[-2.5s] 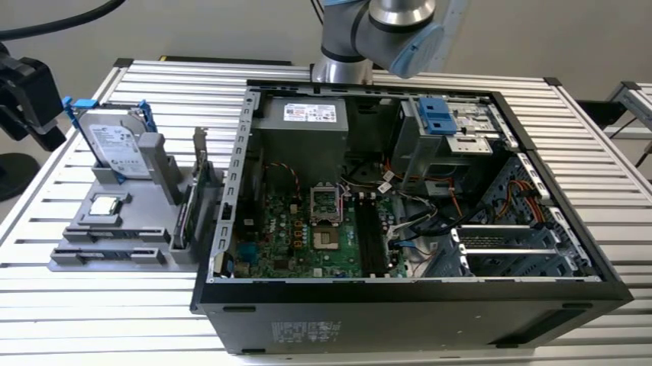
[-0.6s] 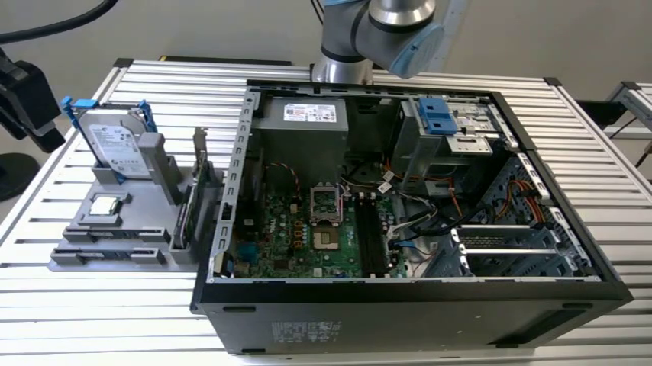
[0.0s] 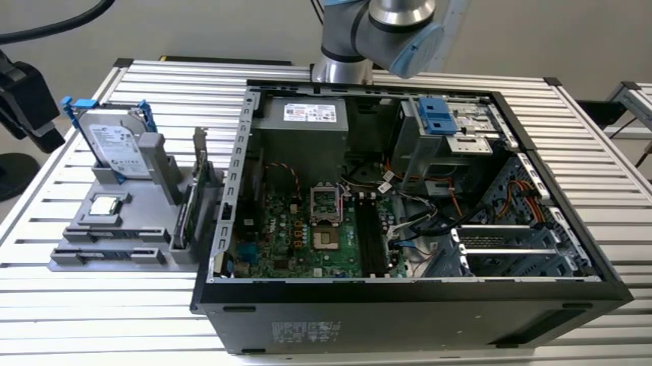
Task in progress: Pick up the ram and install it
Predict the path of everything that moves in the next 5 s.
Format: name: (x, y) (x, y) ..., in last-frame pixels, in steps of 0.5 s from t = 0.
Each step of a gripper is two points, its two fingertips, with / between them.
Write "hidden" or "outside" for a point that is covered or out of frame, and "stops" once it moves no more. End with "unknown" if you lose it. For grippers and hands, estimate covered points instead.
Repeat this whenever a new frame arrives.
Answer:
gripper: (62, 146)/(3, 118) (61, 147)/(4, 118) (60, 148)/(5, 118) (60, 149)/(6, 117) (59, 149)/(7, 117) (58, 150)/(8, 116) (57, 150)/(9, 116) (55, 152)/(11, 115) (52, 153)/(13, 115) stops

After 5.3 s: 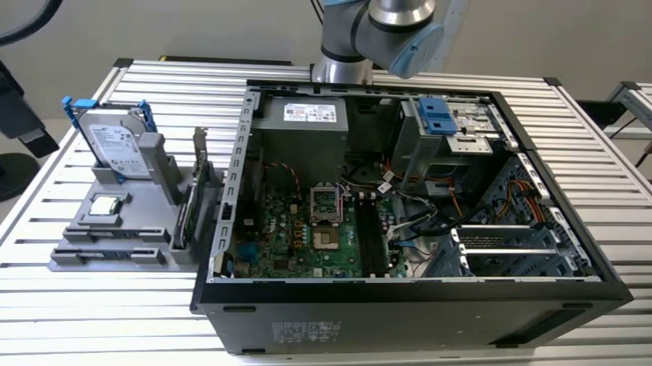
gripper: (47, 156)/(18, 113) (45, 157)/(19, 113) (44, 158)/(21, 112) (42, 158)/(22, 112) (41, 159)/(24, 112) (39, 160)/(25, 111) (37, 161)/(26, 111) (34, 161)/(28, 111) (30, 163)/(30, 110) (26, 164)/(32, 110) (21, 165)/(35, 110)

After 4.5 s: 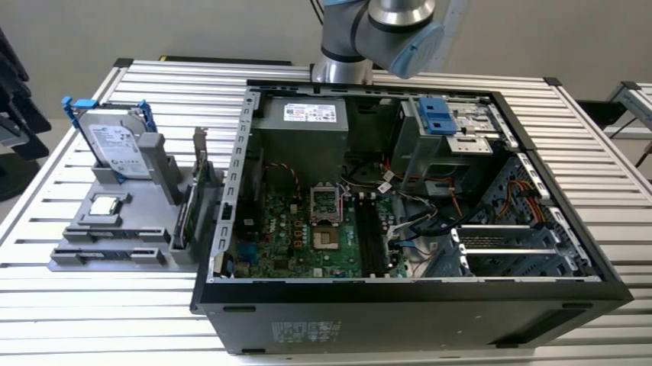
gripper: (26, 164)/(32, 110) (21, 165)/(35, 110) (16, 167)/(37, 110) (11, 167)/(39, 110) (6, 168)/(40, 110) (1, 168)/(42, 110) outside/(44, 110) outside/(45, 110) outside/(46, 112) (1, 173)/(49, 115) (4, 176)/(51, 118)

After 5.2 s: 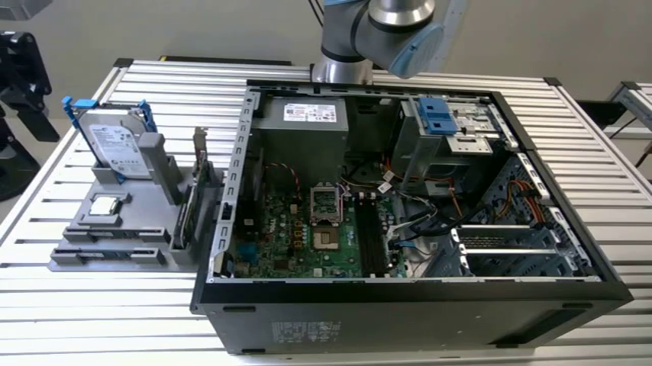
gripper: (5, 177)/(52, 119) (7, 180)/(53, 121) (9, 182)/(55, 123) (11, 183)/(56, 125) (12, 185)/(57, 127) (14, 186)/(58, 128) (15, 187)/(59, 129) (16, 189)/(60, 130) (17, 190)/(60, 131) stops

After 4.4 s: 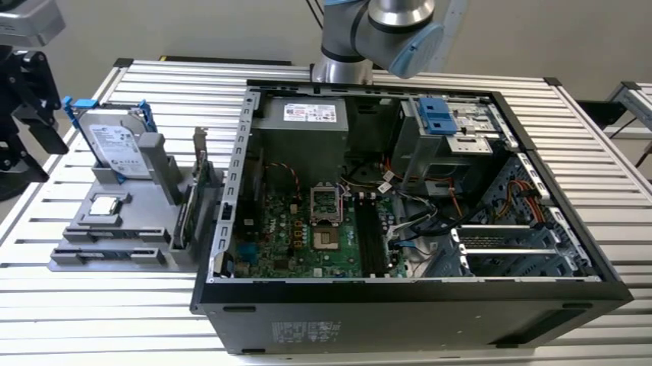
gripper: (18, 190)/(61, 132) (20, 192)/(62, 134) (23, 196)/(64, 139) (26, 199)/(65, 141) (29, 201)/(66, 143) (31, 203)/(67, 146) (34, 206)/(69, 148) (36, 208)/(71, 151) (39, 210)/(72, 153) stops

